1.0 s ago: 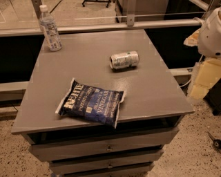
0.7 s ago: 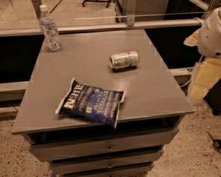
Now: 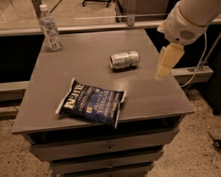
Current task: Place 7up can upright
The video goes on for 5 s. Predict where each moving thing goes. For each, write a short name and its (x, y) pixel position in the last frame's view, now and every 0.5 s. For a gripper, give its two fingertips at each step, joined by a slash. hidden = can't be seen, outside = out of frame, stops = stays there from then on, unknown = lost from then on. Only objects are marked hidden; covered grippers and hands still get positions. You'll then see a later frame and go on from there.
silver and green 7up can: (125, 60) (125, 60) (125, 60) (125, 60) (125, 60) (126, 60) (127, 59) (135, 51) (144, 44) (146, 42) (144, 45)
gripper with yellow fingers: (159, 78)/(159, 29) (141, 67)/(142, 24) (127, 65)/(129, 28) (124, 69)/(125, 37) (121, 70)/(123, 42) (119, 70)/(121, 47) (118, 70)/(119, 52) (124, 59)/(125, 43) (133, 50)/(131, 37) (136, 45)/(136, 32) (136, 45)/(137, 34)

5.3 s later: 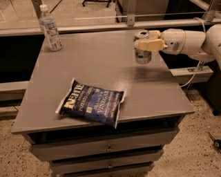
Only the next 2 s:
silver and green 7up can: (143, 47) (140, 52) (139, 55) (140, 56) (141, 57)
gripper with yellow fingers: (136, 45)/(138, 34) (134, 49)/(136, 40) (139, 54)/(140, 41) (147, 59)/(147, 41) (155, 64)/(154, 41)

